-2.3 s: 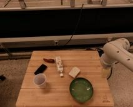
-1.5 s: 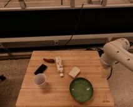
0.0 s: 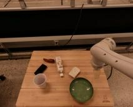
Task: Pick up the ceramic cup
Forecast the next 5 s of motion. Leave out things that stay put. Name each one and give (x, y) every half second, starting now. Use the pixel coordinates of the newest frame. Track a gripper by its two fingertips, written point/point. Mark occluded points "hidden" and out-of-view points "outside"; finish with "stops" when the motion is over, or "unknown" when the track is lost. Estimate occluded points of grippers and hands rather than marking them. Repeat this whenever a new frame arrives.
robot's right gripper: (95, 79)/(90, 64) (89, 78)/(83, 63) (85, 78)/(78, 63) (81, 77)/(73, 63) (78, 76)/(68, 63) (73, 75)/(63, 63) (68, 76)/(57, 65) (65, 79)/(53, 69) (63, 81)/(51, 72) (62, 83)/(50, 74) (61, 86)/(47, 77)

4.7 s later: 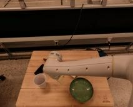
translucent plastic cup: (40, 81) (40, 81) (41, 81) (41, 81) (41, 81) (41, 81) (42, 81) (43, 82) (47, 83) (48, 84) (49, 83)
robot's right gripper: (61, 84)/(48, 75) (60, 87)/(46, 79) (58, 92)/(44, 84) (58, 93)/(44, 85) (58, 93)/(44, 85) (58, 93)/(44, 86) (58, 93)/(44, 86) (56, 93)/(45, 87) (53, 91)/(49, 88) (52, 88)/(51, 88) (53, 86)/(52, 86)

